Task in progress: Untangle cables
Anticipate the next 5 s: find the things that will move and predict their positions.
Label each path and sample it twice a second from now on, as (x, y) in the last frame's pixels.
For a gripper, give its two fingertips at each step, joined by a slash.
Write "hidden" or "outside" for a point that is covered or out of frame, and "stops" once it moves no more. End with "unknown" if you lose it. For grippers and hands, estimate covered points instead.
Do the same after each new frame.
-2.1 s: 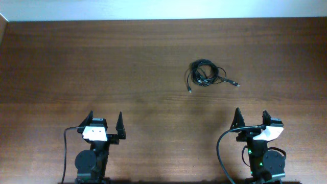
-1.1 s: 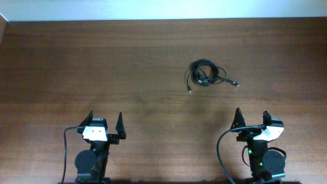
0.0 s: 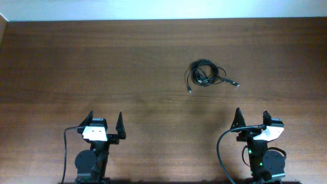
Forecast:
robot's left gripper: (93, 113)/(119, 113) (93, 113)/(119, 113) (93, 113)/(119, 113) (93, 113)/(119, 113) (93, 113)/(119, 113) (93, 113)/(119, 113) (73, 112)/(108, 116) (107, 87)/(132, 91) (129, 96)/(129, 96) (130, 100)/(130, 100) (148, 98)/(163, 98)

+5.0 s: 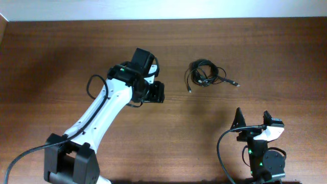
robot's left gripper: (148, 98)/(163, 98) (142, 88)/(166, 86) (141, 106)/(161, 105) (140, 110)/(162, 107) (144, 100)/(166, 96) (143, 102)/(165, 98) (139, 112)/(162, 108) (140, 111)/(162, 108) (140, 110)/(162, 106) (142, 105)/(164, 102) (159, 83)/(161, 83)

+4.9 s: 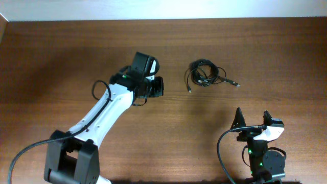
tangled black cables: (207, 74) (207, 74) (207, 74) (203, 79) (193, 90) (182, 100) stops
robot's left gripper: (159, 90)/(159, 90) (167, 56)/(177, 57) (194, 69)/(204, 71) (184, 90)/(184, 90) (189, 74)/(195, 75) (168, 92)/(171, 94) (185, 79)/(197, 84) (184, 82)/(201, 87) (196, 91)/(196, 91) (192, 88)/(202, 91) (191, 90)/(202, 93)

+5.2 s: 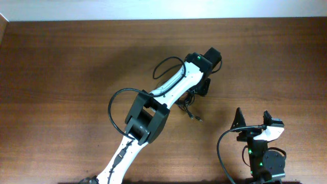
tangled black cables: (182, 99) (183, 94) (192, 89) (196, 86) (198, 87) (198, 86) (198, 85) (197, 83) (195, 89) (196, 97) (207, 107)
robot's left gripper: (190, 90)/(201, 93) (198, 93)/(198, 93) (200, 80)/(200, 80) (202, 80)/(202, 80) (205, 78)/(205, 78) (206, 76)/(206, 76) (206, 76)/(206, 76) (205, 74)/(205, 74) (192, 86)/(192, 86) (184, 86)/(189, 87) (194, 93)/(205, 98)
robot's right gripper: (239, 109)/(265, 112) (239, 109)/(265, 112) (240, 109)/(265, 112) (231, 111)/(257, 106) (216, 87)/(225, 85) (206, 87)/(210, 86) (202, 82)/(206, 81) (200, 76)/(200, 76) (221, 93)/(221, 93) (236, 109)/(237, 109) (237, 103)/(239, 104)

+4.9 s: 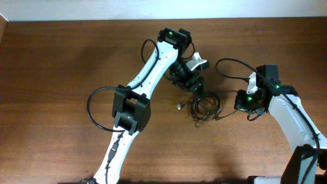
tangled black cables: (206, 106) (209, 110) (209, 110) (193, 102) (192, 98) (195, 94) (195, 92) (193, 91) (203, 93) (210, 92) (213, 88)
robot's left gripper: (192, 91)/(204, 96) (194, 93)/(200, 96) (203, 111)/(203, 111) (173, 93)/(175, 94) (182, 86)/(193, 91) (193, 101)/(193, 101) (191, 91)/(191, 91) (199, 82)/(199, 82) (209, 78)/(209, 78) (190, 67)/(190, 67) (169, 66)/(169, 66)
robot's right gripper: (238, 105)/(238, 105) (246, 100)/(252, 102) (240, 111)/(250, 117) (241, 104)/(251, 110) (235, 101)/(252, 111) (232, 103)/(252, 112) (225, 104)/(245, 111) (211, 103)/(220, 102) (207, 94)/(214, 98) (229, 104)/(229, 104) (238, 101)/(238, 101)

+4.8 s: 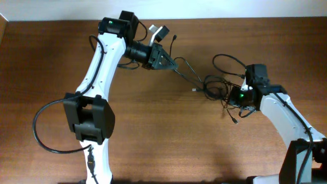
tangled black cables: (213, 87) (213, 88) (213, 101) (213, 102) (213, 103) (213, 102) (214, 99) (215, 102) (212, 104) (209, 112) (206, 113)
robot's left gripper: (176, 65)/(176, 65) (154, 65)/(154, 65) (158, 83)/(173, 81) (203, 102)/(207, 102) (206, 106)/(217, 110) (211, 110)/(211, 110) (203, 96)/(204, 97) (217, 106)/(217, 106) (206, 96)/(206, 96) (189, 110)/(189, 110) (186, 112)/(192, 115)
robot's right gripper: (235, 102)/(235, 102) (238, 102)/(238, 102) (235, 104)/(235, 104) (237, 107)/(237, 107) (237, 108)/(237, 108) (237, 108)/(237, 108) (237, 108)/(237, 108) (237, 110)/(237, 110) (233, 121)/(233, 121) (227, 115)/(234, 118) (204, 114)/(222, 116)

